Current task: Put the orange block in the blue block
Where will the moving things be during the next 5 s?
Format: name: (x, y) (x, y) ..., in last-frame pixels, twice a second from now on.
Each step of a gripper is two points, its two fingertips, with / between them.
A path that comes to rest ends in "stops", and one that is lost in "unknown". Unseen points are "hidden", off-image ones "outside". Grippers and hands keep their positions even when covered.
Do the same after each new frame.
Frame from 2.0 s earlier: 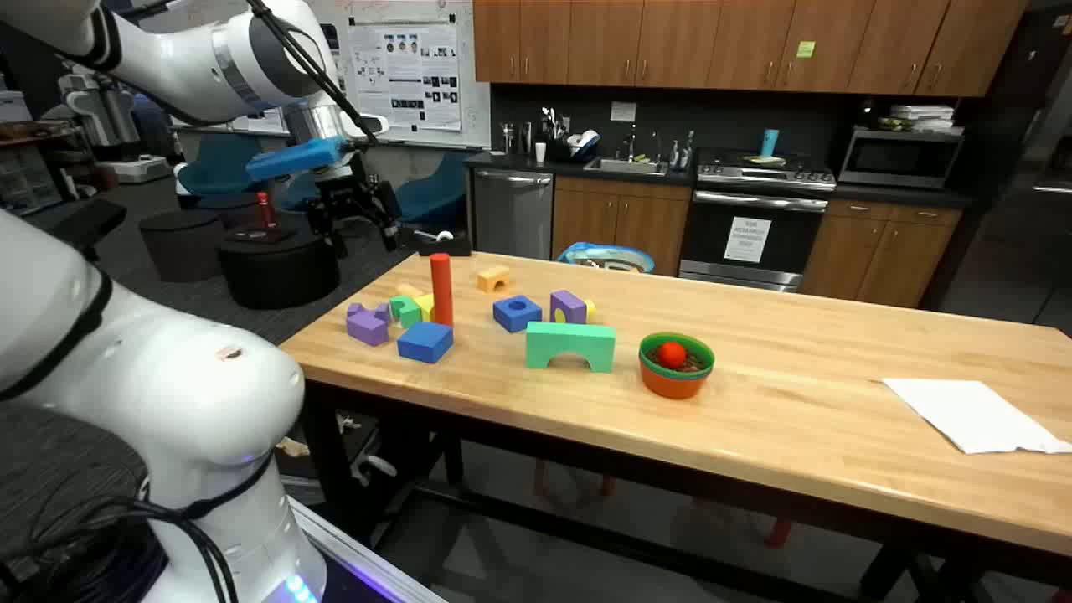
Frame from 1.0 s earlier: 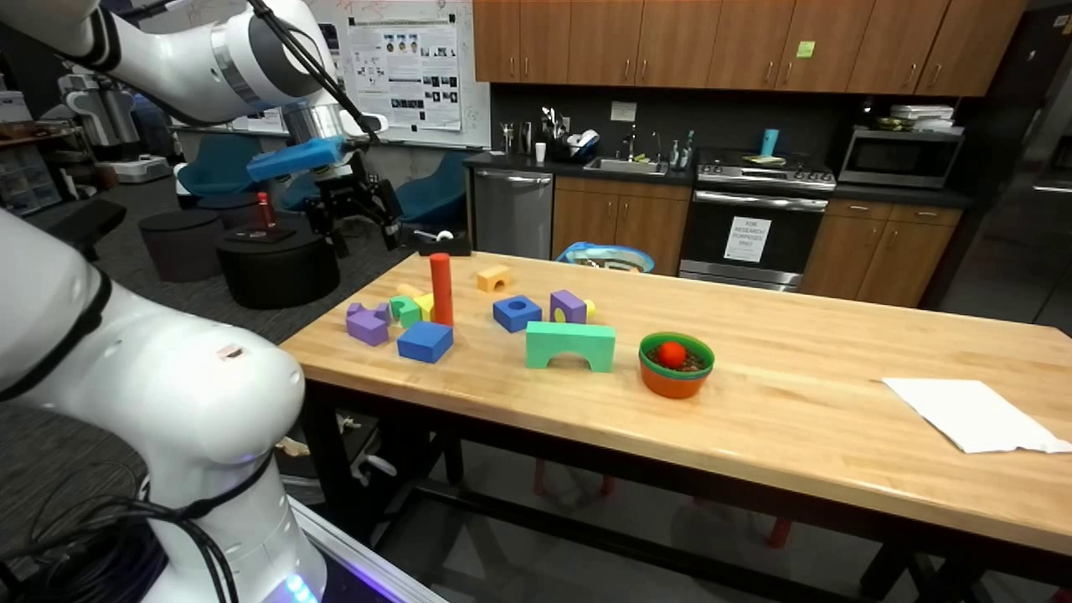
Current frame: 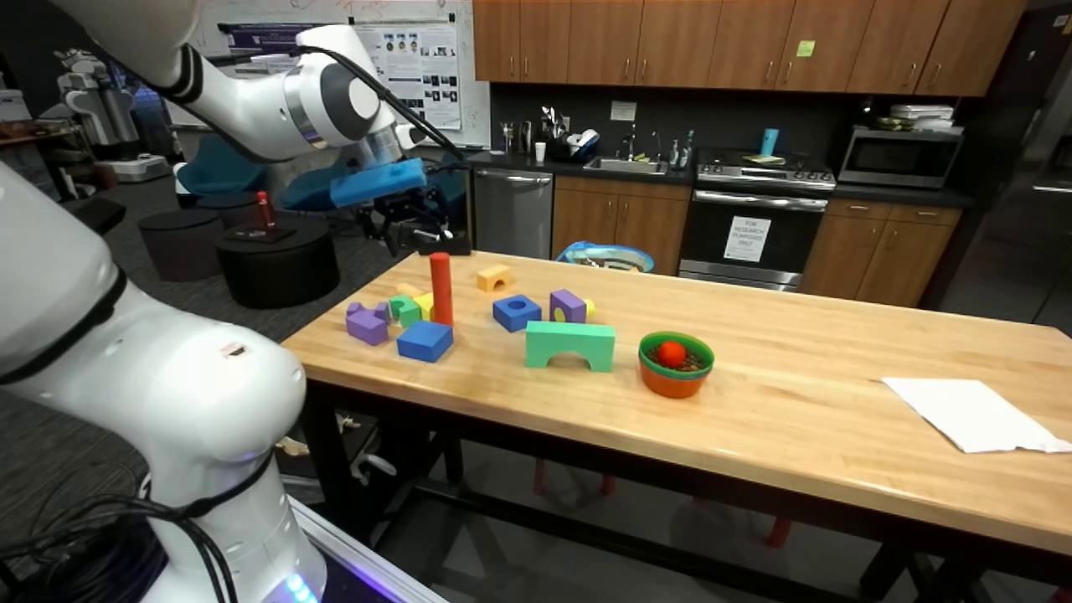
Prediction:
orange cylinder block: (442, 291) (442, 291) (442, 291) (442, 291) (442, 291) (442, 291) (442, 291) (444, 284) (451, 270) (464, 256) (474, 243)
gripper: (445, 245)/(400, 257) (457, 255)/(411, 265) (454, 261)/(408, 269) (458, 261)/(413, 269) (460, 265)/(416, 273) (460, 265)/(416, 271) (456, 269)/(425, 274) (453, 272)/(434, 275) (457, 238)/(438, 242) (478, 218)/(460, 219) (483, 226)/(467, 225)

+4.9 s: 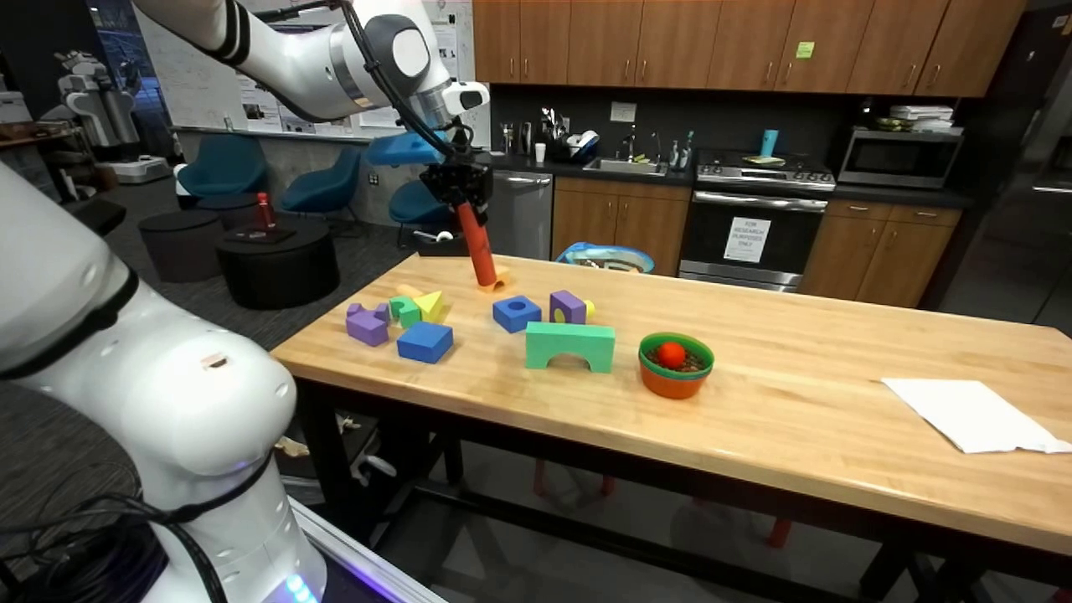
orange cylinder block: (476, 243) (468, 245) (472, 230) (488, 233) (504, 236) (507, 250) (509, 263) (508, 268) stops
gripper: (484, 225)/(467, 224) (475, 229)/(460, 227) (480, 212)/(465, 210) (500, 206)/(486, 203) (510, 219)/(496, 216) (515, 233)/(501, 228) (517, 250)/(504, 244) (516, 255)/(503, 249) stops

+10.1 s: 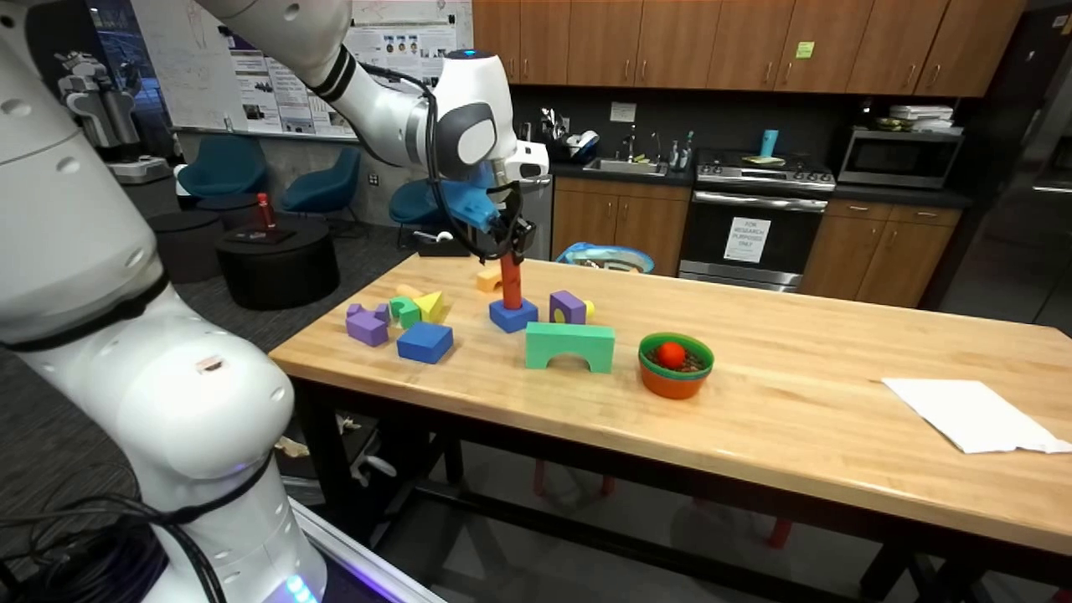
orange cylinder block: (511, 276) (498, 279) (481, 292) (468, 300) stops
blue block with hole: (513, 313) (507, 318) (497, 332) (484, 342) stops
gripper: (518, 263)/(505, 256) (506, 268)/(492, 263) (480, 283)/(465, 281) (470, 285)/(455, 284) (475, 290)/(461, 288) (480, 301)/(457, 297) (486, 300)/(451, 295) (474, 263)/(438, 261) (422, 225)/(385, 237) (400, 214)/(366, 237) (400, 212)/(366, 236)

